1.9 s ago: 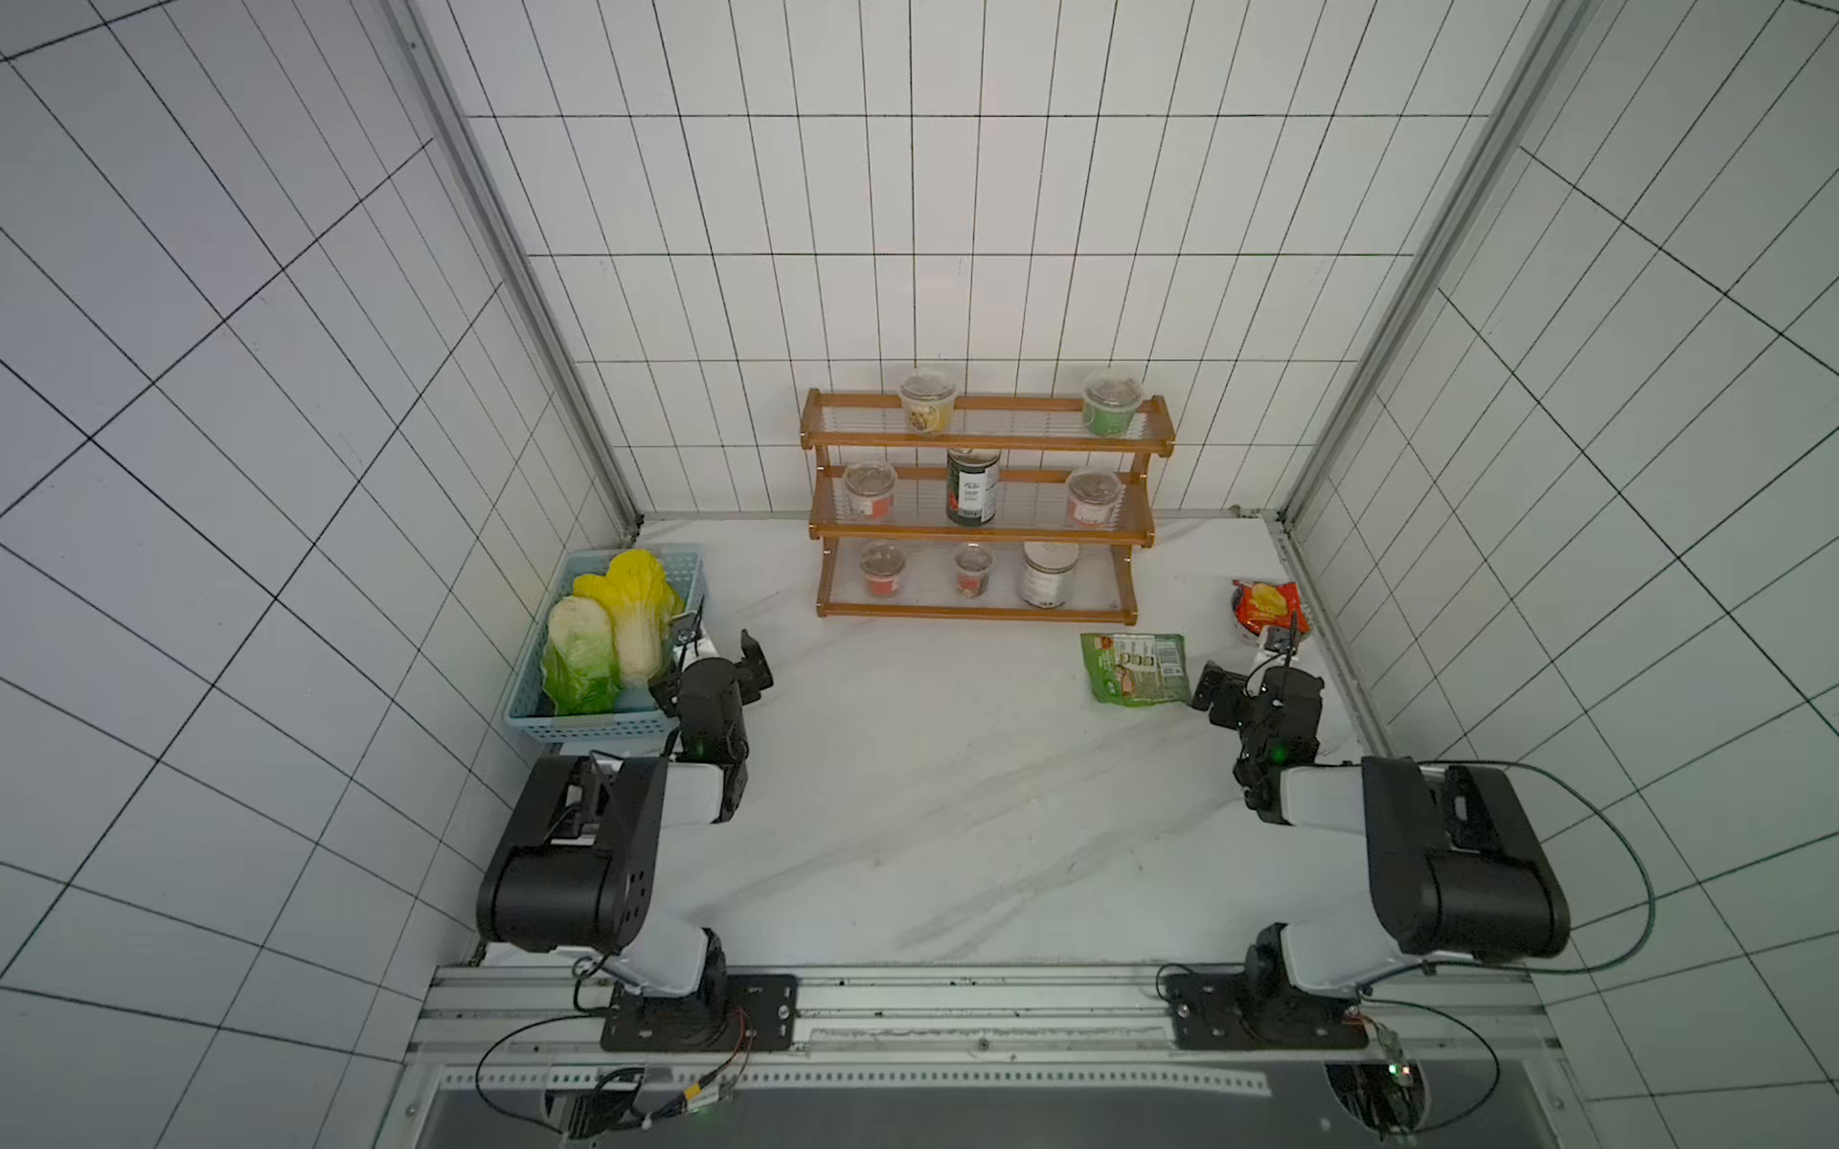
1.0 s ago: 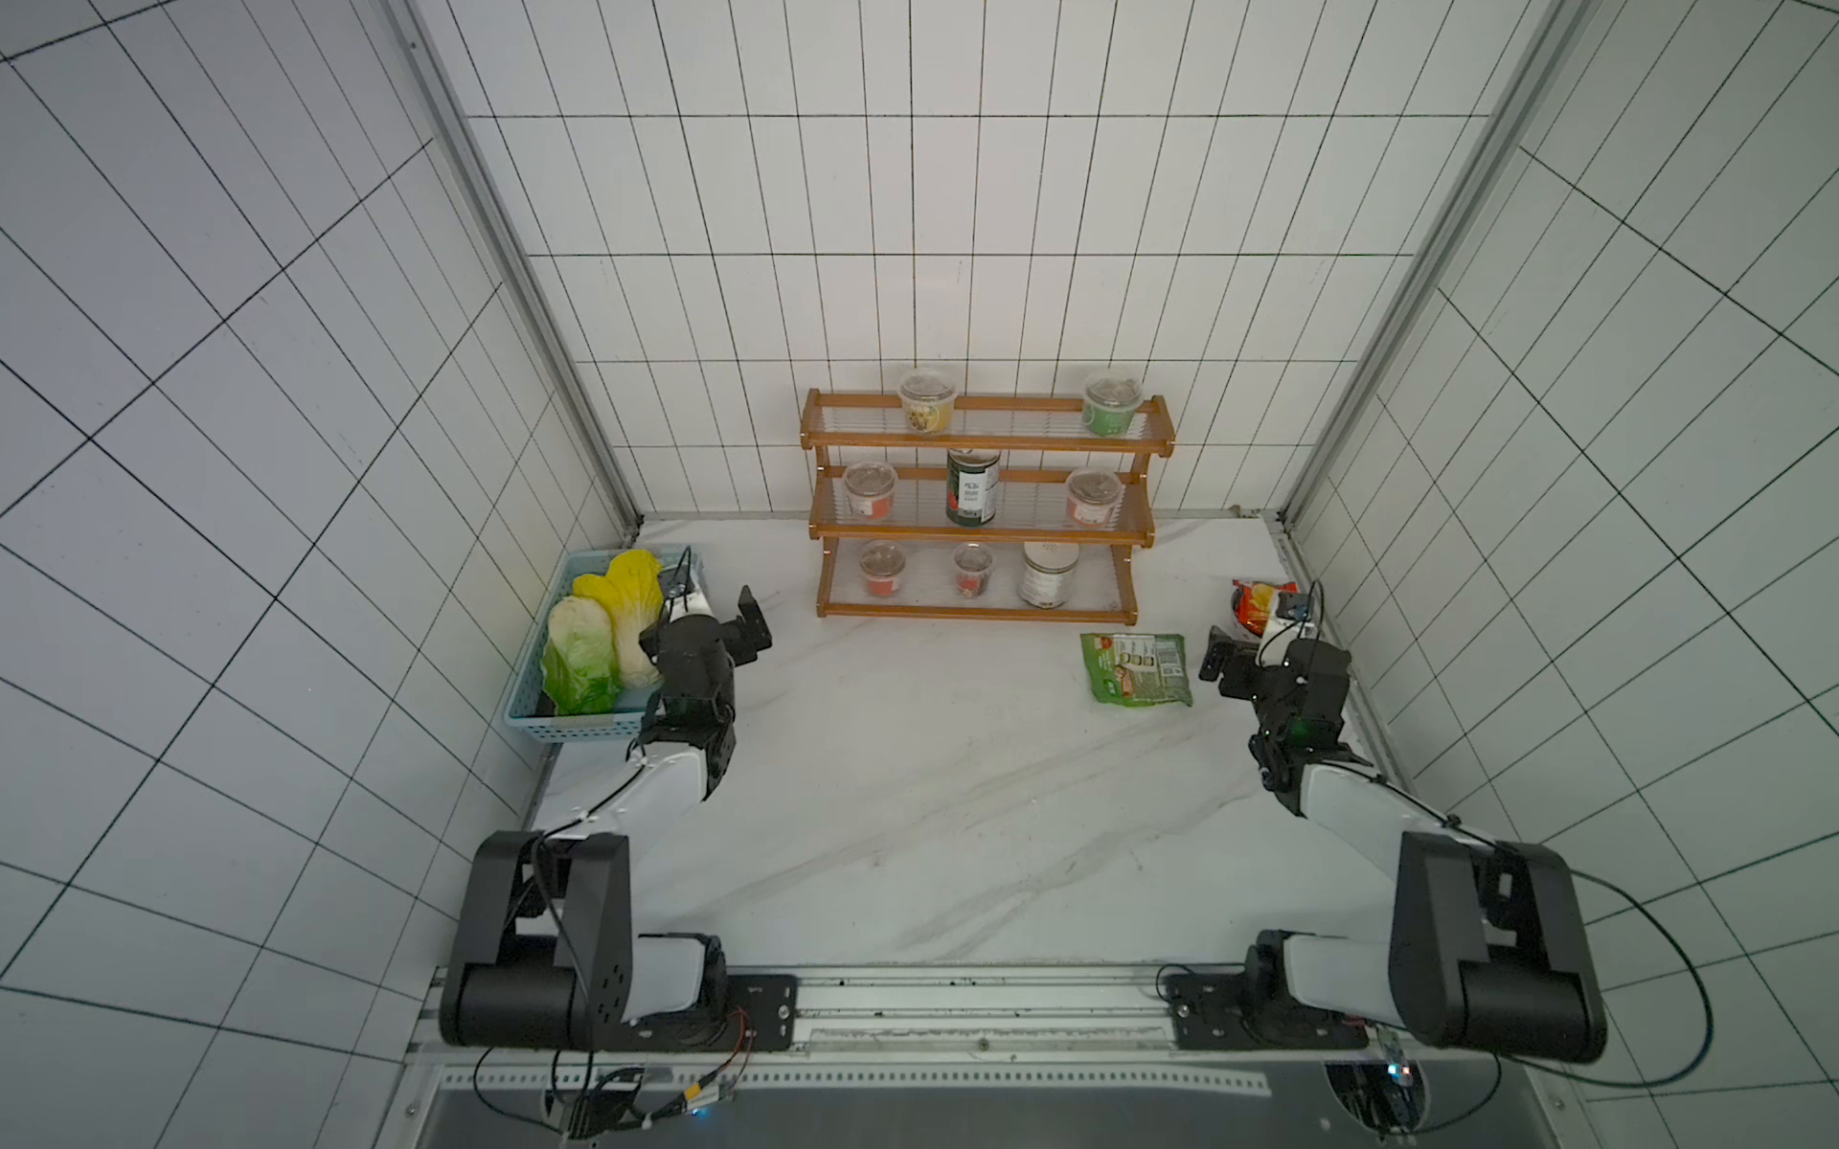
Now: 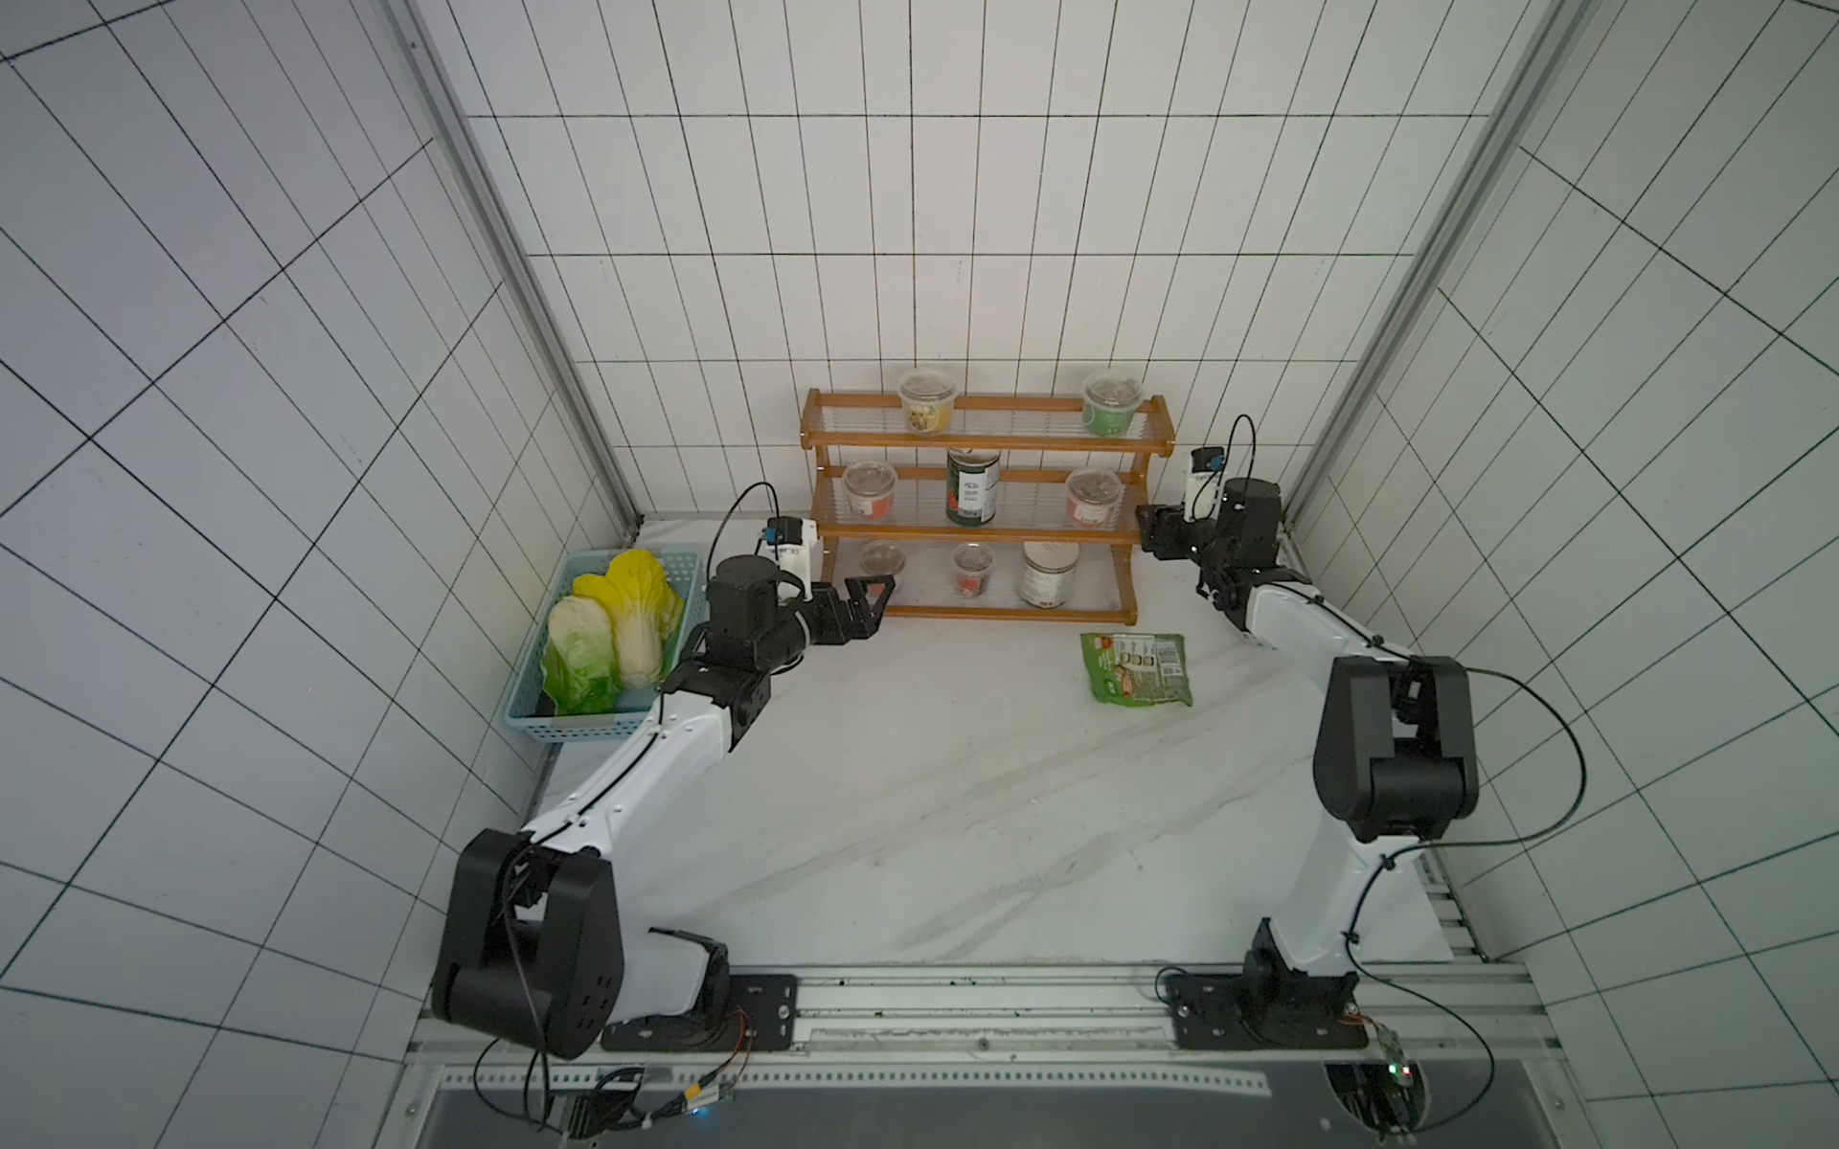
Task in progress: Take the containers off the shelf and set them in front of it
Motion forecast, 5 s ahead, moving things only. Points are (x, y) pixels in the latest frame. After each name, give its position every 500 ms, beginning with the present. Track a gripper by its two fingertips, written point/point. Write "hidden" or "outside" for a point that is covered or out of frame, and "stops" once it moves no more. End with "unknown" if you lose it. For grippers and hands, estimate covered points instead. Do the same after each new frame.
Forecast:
wooden three-tier shelf: (983, 506) (983, 506) (983, 517) (983, 520) (971, 523) (925, 554) (934, 592) (948, 595) (958, 597) stops
clear tub with yellow label: (928, 399) (925, 399) (925, 417) (922, 419) (914, 419) (865, 451) (865, 485) (881, 489) (892, 490) stops
clear tub with green label: (1109, 408) (1109, 408) (1109, 408) (1109, 411) (1100, 414) (1060, 445) (1072, 488) (1090, 496) (1101, 498) stops
clear tub with red label: (868, 491) (868, 491) (868, 508) (868, 511) (859, 511) (808, 543) (805, 577) (819, 579) (829, 580) stops
tall dark jar with white label: (971, 483) (971, 483) (974, 494) (971, 497) (963, 500) (917, 531) (919, 569) (934, 572) (944, 574) stops
clear tub with pink label: (1092, 497) (1092, 497) (1095, 500) (1095, 503) (1086, 506) (1046, 537) (1057, 580) (1074, 587) (1084, 590) stops
clear tub with red label: (882, 569) (882, 569) (885, 589) (882, 592) (874, 592) (828, 626) (825, 661) (837, 662) (846, 664) stops
small clear cup with red label: (971, 569) (971, 569) (977, 580) (974, 583) (965, 586) (925, 620) (925, 661) (938, 664) (947, 666) stops
white-lidded jar: (1049, 572) (1049, 572) (1054, 577) (1052, 580) (1043, 583) (1006, 618) (1009, 664) (1021, 669) (1030, 671) stops
green snack packet: (1135, 669) (1135, 669) (1135, 669) (1135, 669) (1135, 669) (1138, 689) (1155, 704) (1168, 707) stops
robot's left gripper: (832, 585)/(888, 583) (819, 593)/(877, 587) (766, 553)/(829, 543) (781, 537)/(818, 532) (799, 541)/(805, 539) (748, 575)/(754, 574) (743, 603)/(750, 602) (768, 603)/(775, 603) (759, 620)/(778, 617) (770, 591)/(801, 588) (826, 514)/(879, 518)
robot's right gripper: (1139, 508)/(1181, 505) (1132, 510)/(1152, 509) (1137, 508)/(1146, 508) (1137, 512)/(1145, 512) (1130, 517)/(1137, 517) (1093, 551)/(1100, 551) (1105, 600)/(1113, 600) (1131, 611)/(1140, 611) (1126, 621)/(1159, 618) (1141, 630)/(1169, 625) (1144, 623)/(1170, 617)

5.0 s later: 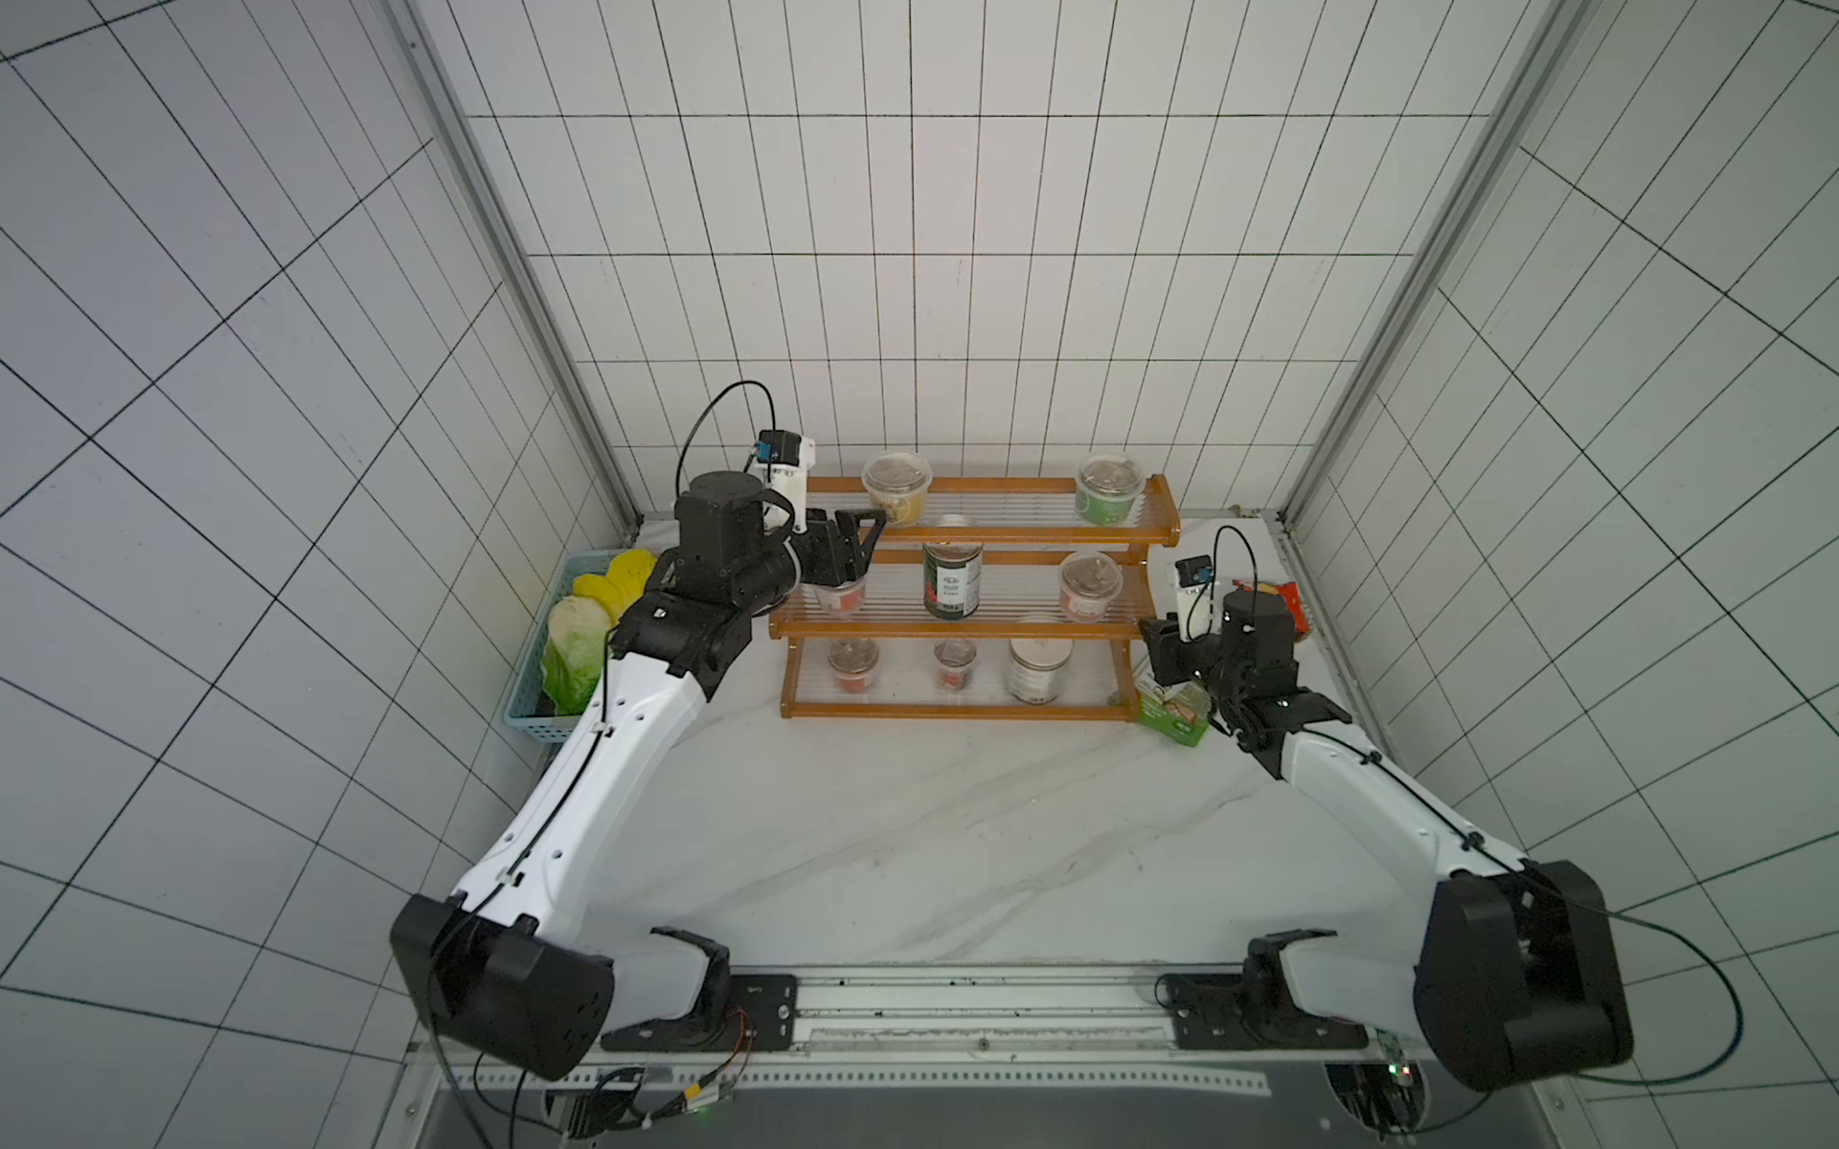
clear tub with yellow label: (897, 485) (897, 485) (897, 485) (897, 485) (897, 487) (897, 488) (898, 622) (856, 754) (825, 790) stops
robot's left gripper: (826, 514)/(879, 518) (849, 487)/(910, 499) (860, 485)/(920, 501) (875, 490)/(928, 504) (885, 486)/(926, 501) (880, 492)/(921, 507) (872, 602)/(918, 624) (838, 763)/(885, 773) (800, 797)/(845, 796) (800, 801)/(849, 796) (793, 794)/(863, 786)
robot's right gripper: (1144, 623)/(1170, 617) (1155, 652)/(1210, 639) (1139, 615)/(1198, 584) (1128, 606)/(1181, 573) (1125, 604)/(1177, 572) (1125, 601)/(1177, 570) (1125, 601)/(1176, 568) (1110, 617)/(1161, 581) (1102, 632)/(1153, 592) stops

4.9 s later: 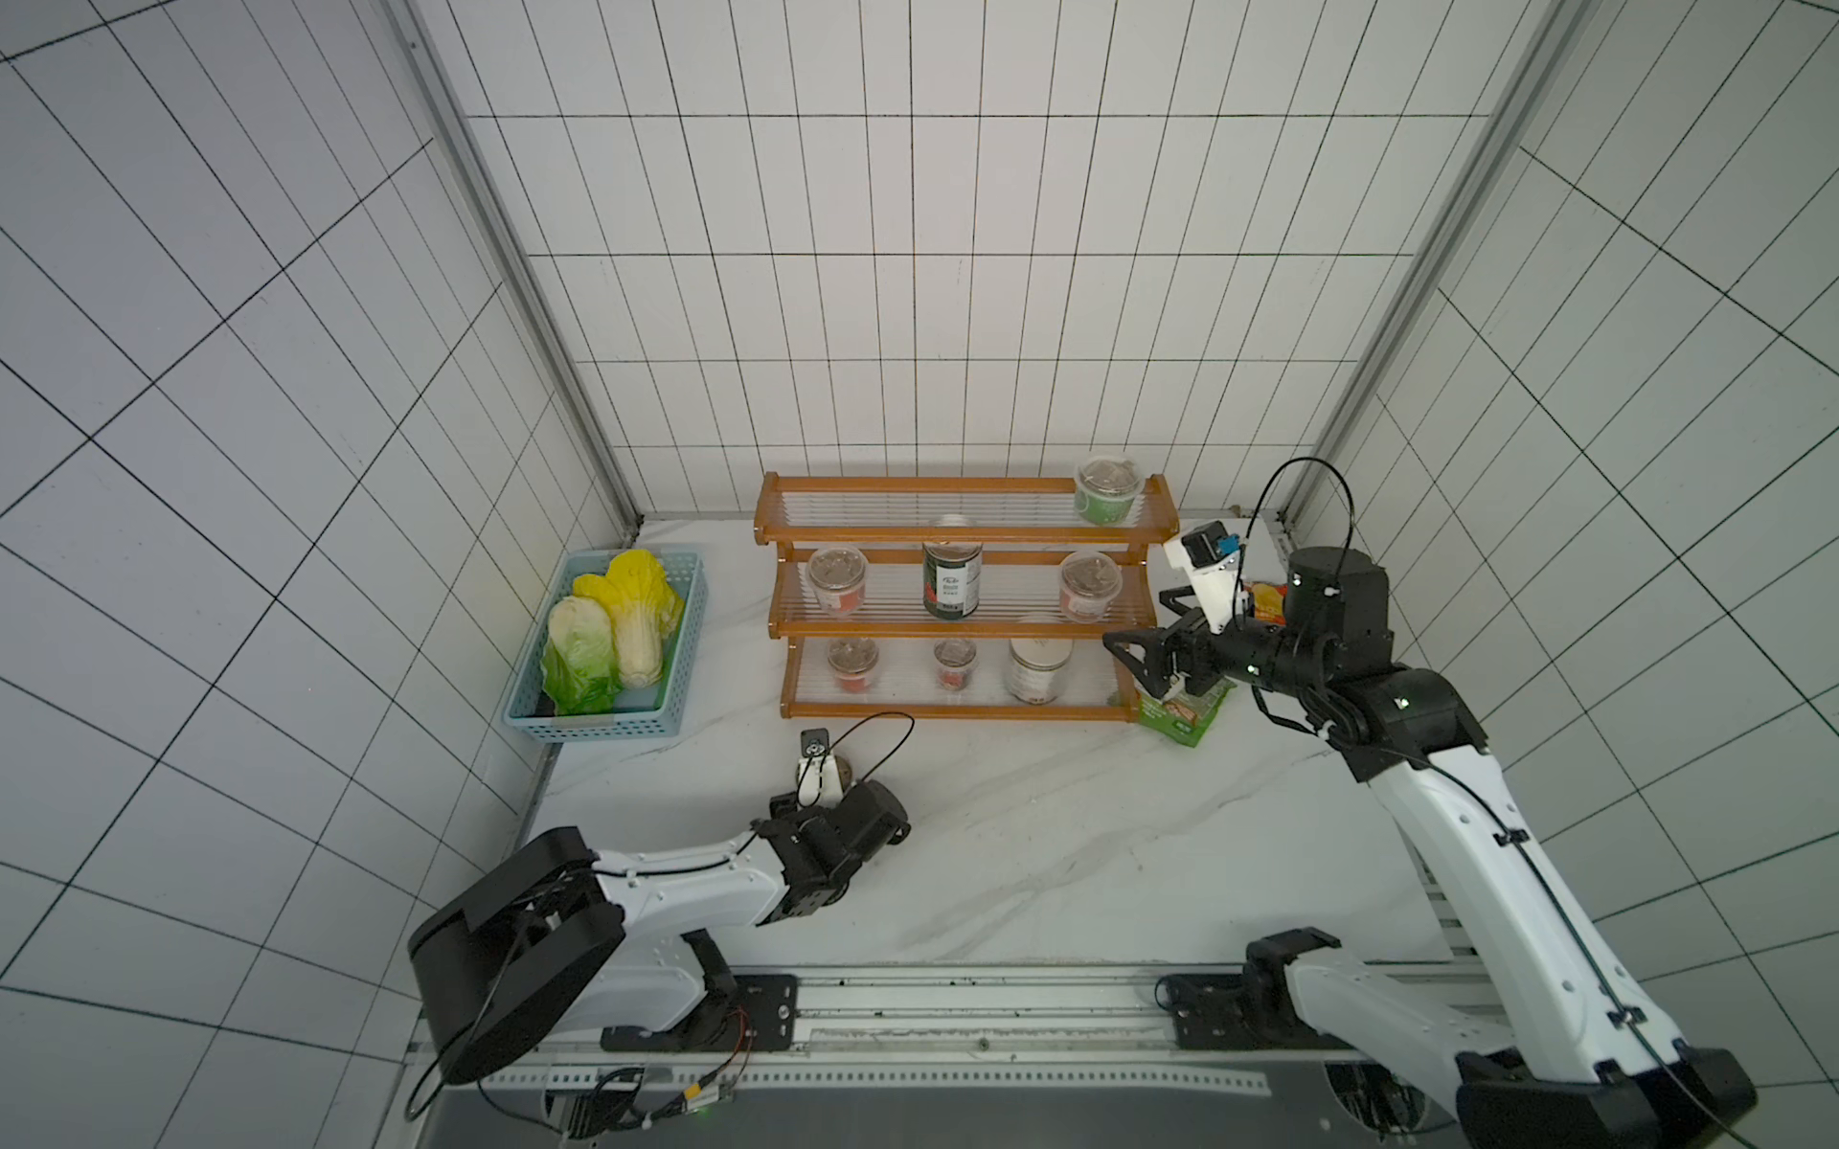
clear tub with green label: (1106, 491) (1106, 491) (1106, 491) (1106, 491) (1106, 491) (1106, 491) (1109, 491) (1091, 514) (994, 678) (939, 762) (926, 770)
robot's left gripper: (797, 796)/(855, 789) (799, 761)/(874, 749) (788, 707)/(868, 701) (790, 678)/(868, 680) (782, 682)/(858, 685) (781, 693)/(856, 695) (783, 693)/(857, 695) (773, 687)/(848, 685) (734, 651)/(810, 641) (744, 652)/(819, 644) (748, 657)/(822, 650)
robot's right gripper: (1103, 639)/(1157, 598) (1108, 636)/(1163, 597) (1102, 570)/(1162, 543) (1079, 519)/(1142, 499) (1067, 496)/(1131, 475) (1066, 489)/(1121, 469) (1068, 492)/(1120, 471) (1053, 514)/(1104, 482) (960, 709)/(996, 655) (906, 797)/(937, 744) (900, 793)/(931, 745)

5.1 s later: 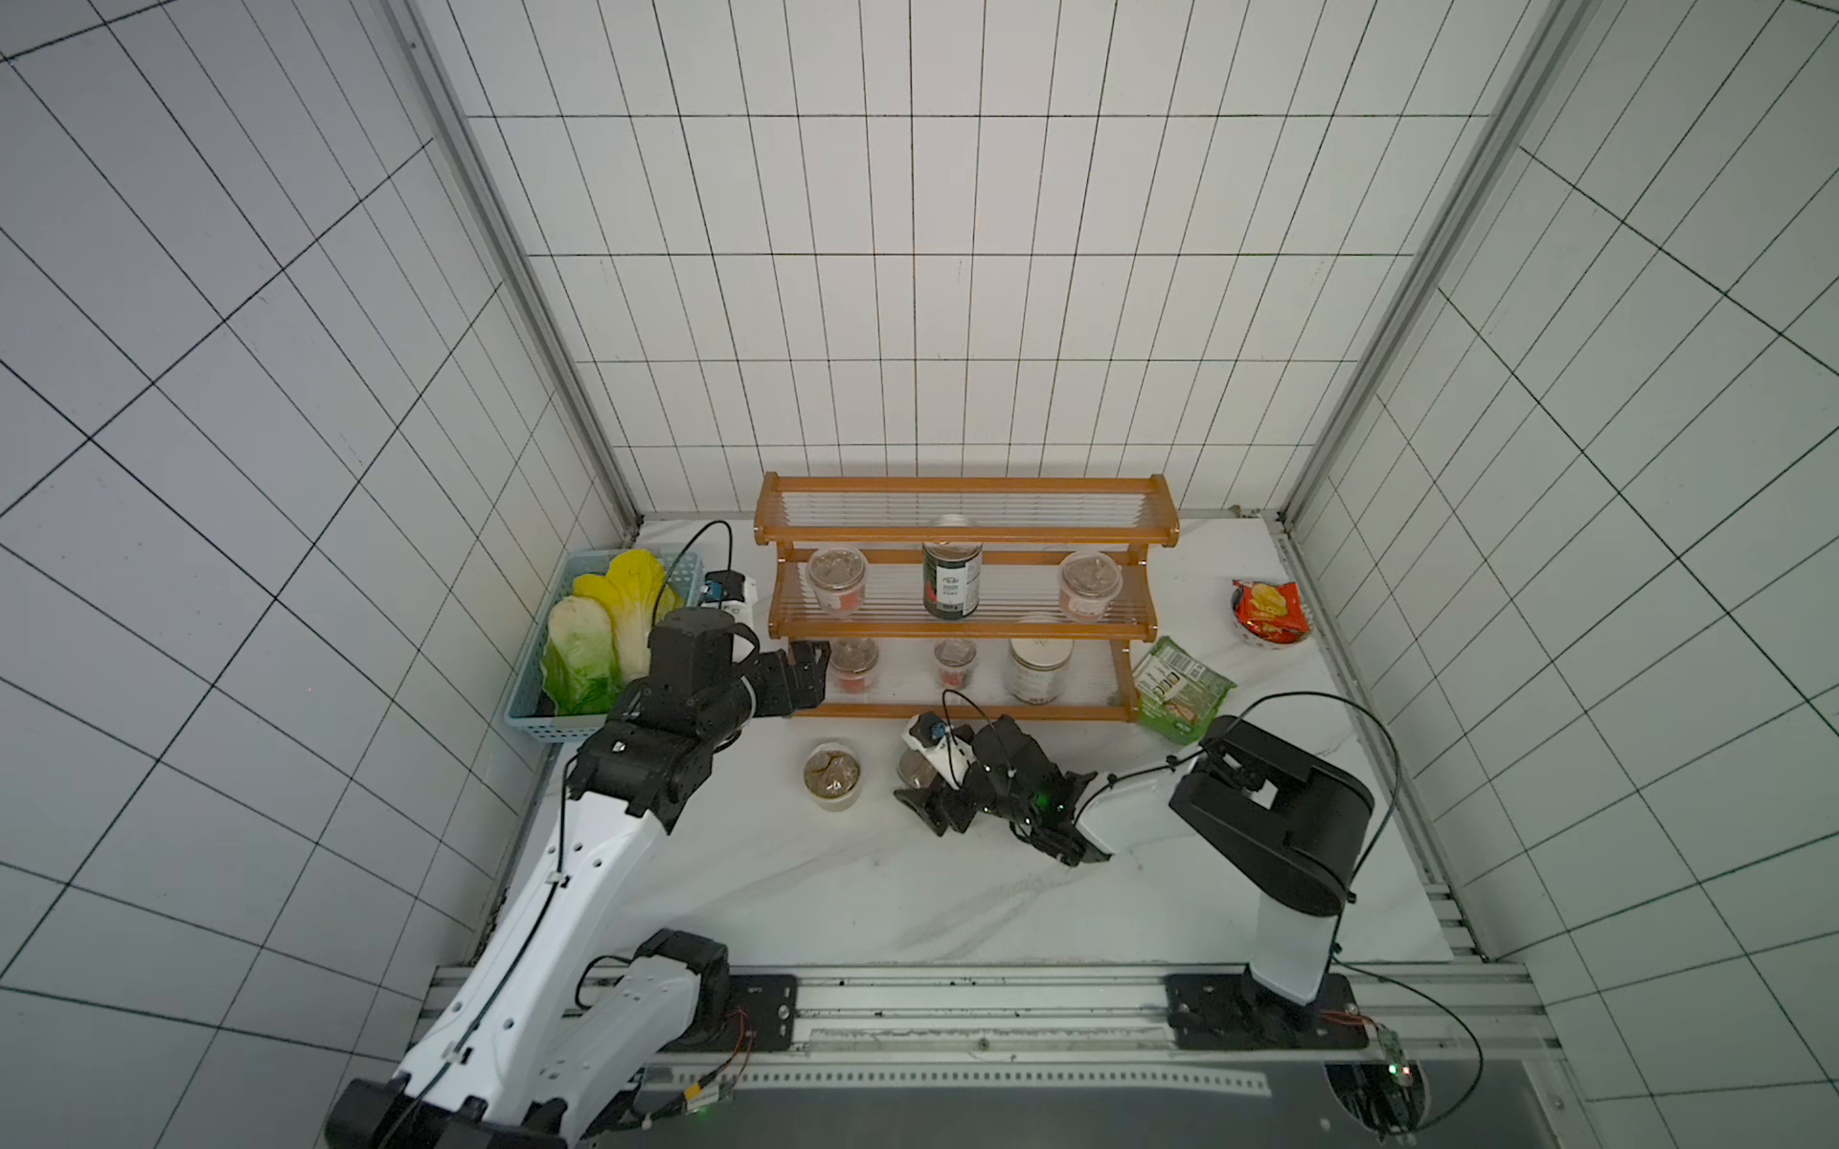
clear tub with red label: (836, 580) (836, 580) (836, 580) (836, 580) (836, 580) (836, 580) (836, 580) (836, 579) (845, 591) (901, 674) (990, 762)
robot's left gripper: (748, 656)/(823, 650) (757, 652)/(830, 647) (764, 650)/(835, 645) (778, 649)/(848, 646) (795, 610)/(865, 609) (802, 576)/(871, 576) (806, 568)/(868, 572) (808, 567)/(866, 573) (810, 577)/(867, 584) (870, 665)/(929, 685) (956, 744)/(1012, 774)
robot's right gripper: (898, 791)/(929, 744) (902, 795)/(935, 743) (908, 805)/(940, 751) (919, 808)/(955, 746) (965, 806)/(1006, 743) (1025, 760)/(1077, 705) (1038, 753)/(1091, 701) (1040, 754)/(1093, 703) (1040, 755)/(1093, 704) (1052, 724)/(1113, 678) (1131, 700)/(1208, 678)

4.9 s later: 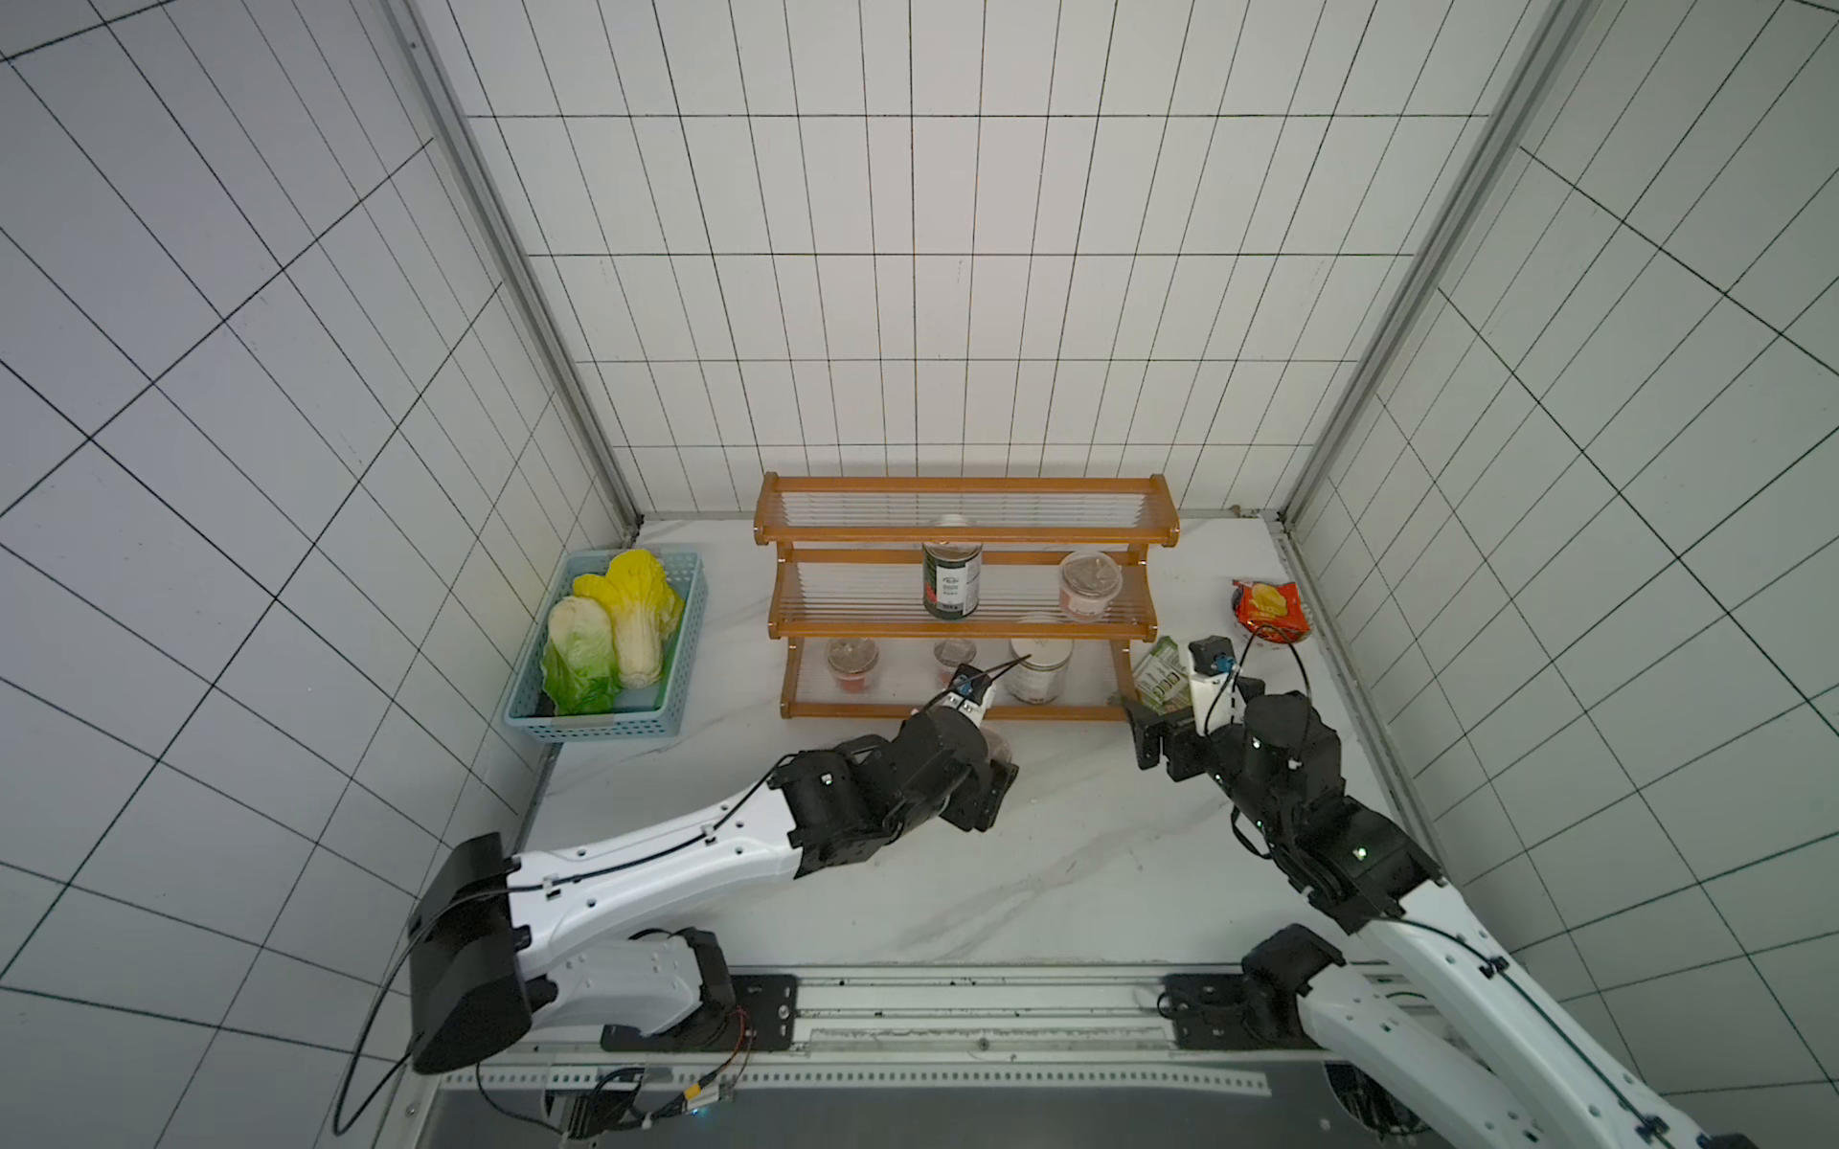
clear tub with red label: (986, 761) (1019, 768) stops
tall dark jar with white label: (951, 572) (951, 572) (951, 572) (951, 572) (951, 572) (951, 572) (951, 569) (951, 566) (949, 570) (946, 596) (945, 609)
clear tub with red label: (853, 664) (853, 664) (853, 664) (853, 664) (853, 664) (853, 664) (853, 663) (853, 661) (853, 661) (853, 693) (853, 710)
robot's left gripper: (949, 739)/(1006, 769) (990, 752)/(1041, 785) (1007, 758)/(1057, 791) (1009, 751)/(1062, 784) (996, 742)/(1059, 782) (894, 709)/(964, 736) (823, 693)/(895, 705) (817, 702)/(887, 714) stops
robot's right gripper: (1126, 699)/(1201, 675) (1156, 705)/(1235, 689) (1154, 700)/(1232, 682) (1151, 702)/(1228, 682) (1140, 703)/(1214, 682) (1039, 659)/(1095, 618) (954, 585)/(1009, 547) (924, 573)/(976, 534) (920, 562)/(961, 534) (917, 590)/(958, 557) (917, 604)/(957, 570)

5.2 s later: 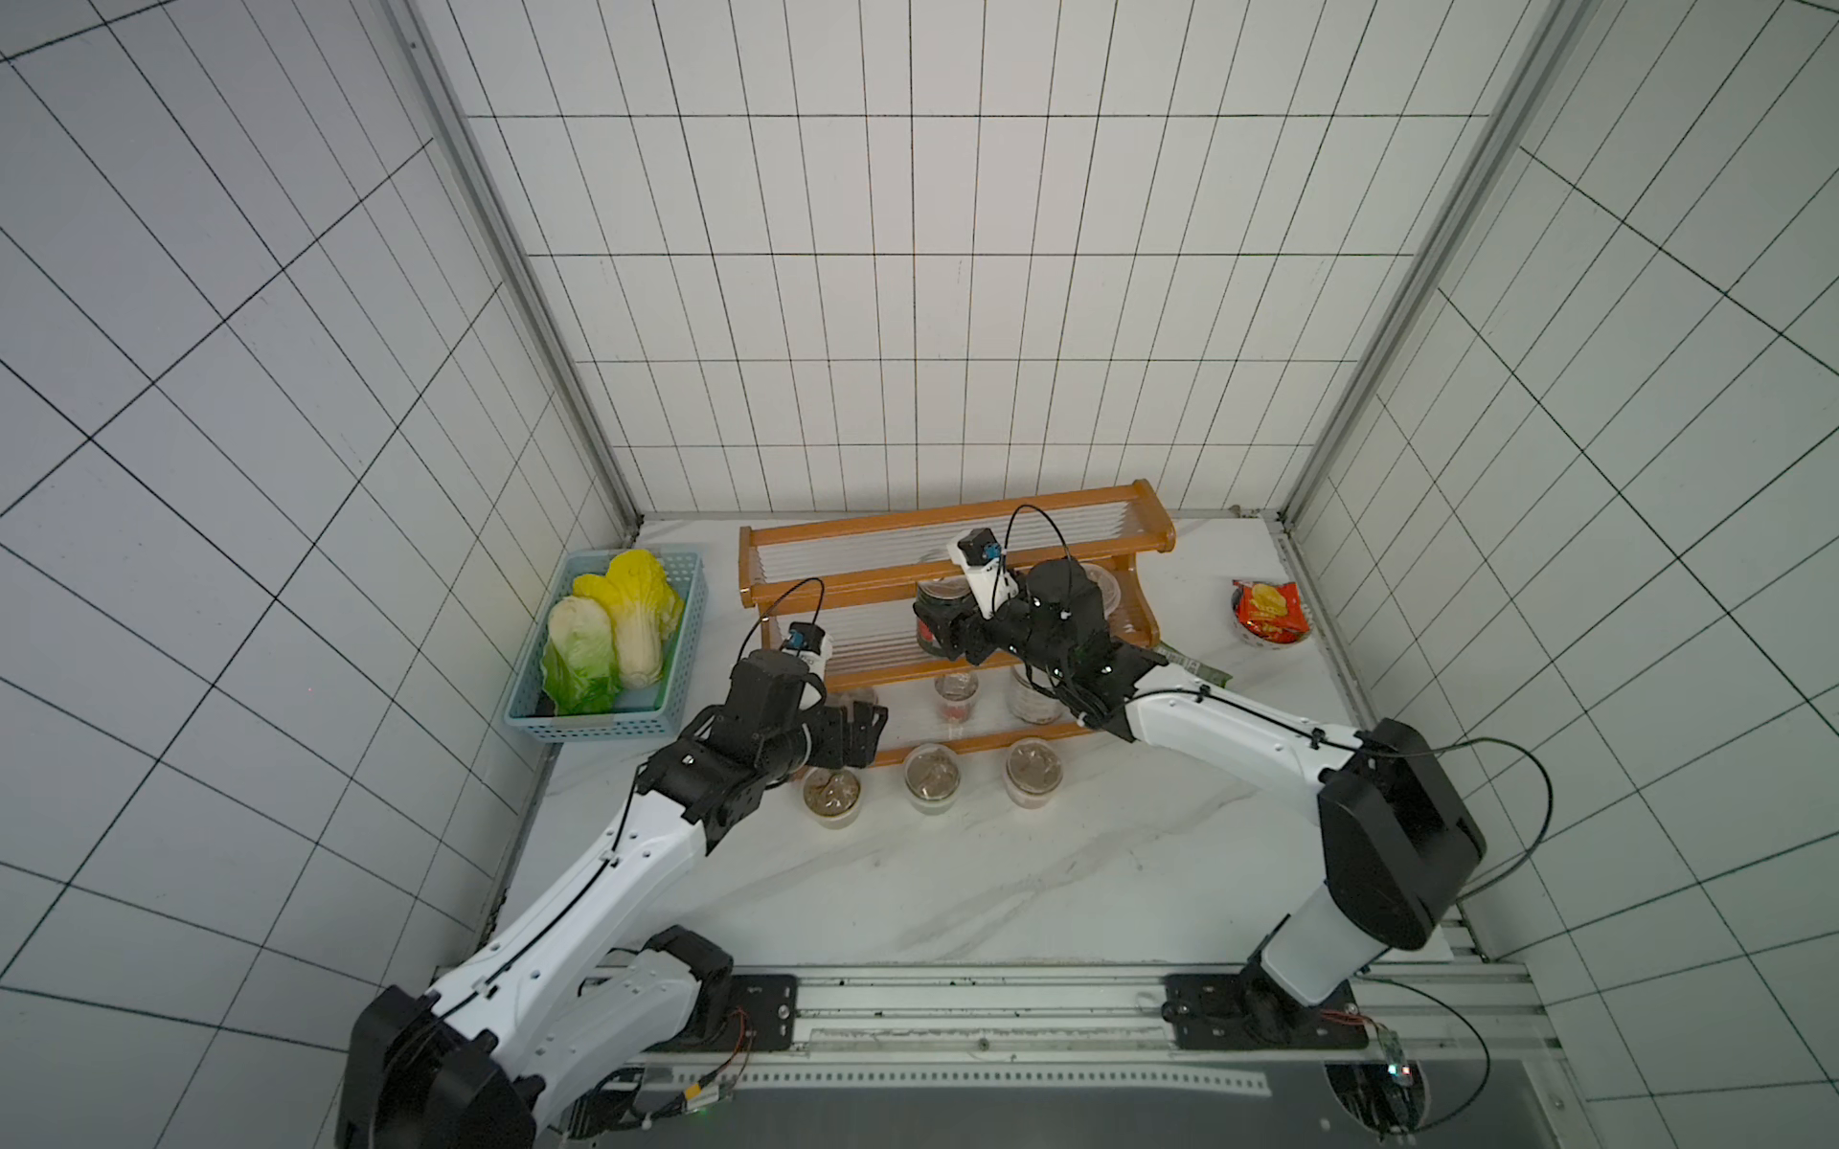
robot's right gripper: (917, 603)/(958, 570) (921, 597)/(964, 566) (924, 593)/(969, 565) (926, 591)/(975, 566) (925, 593)/(981, 561) (930, 596)/(988, 564) (929, 600)/(989, 568) (934, 607)/(995, 577) (941, 607)/(990, 584) (937, 615)/(985, 589) (952, 648)/(1001, 618)

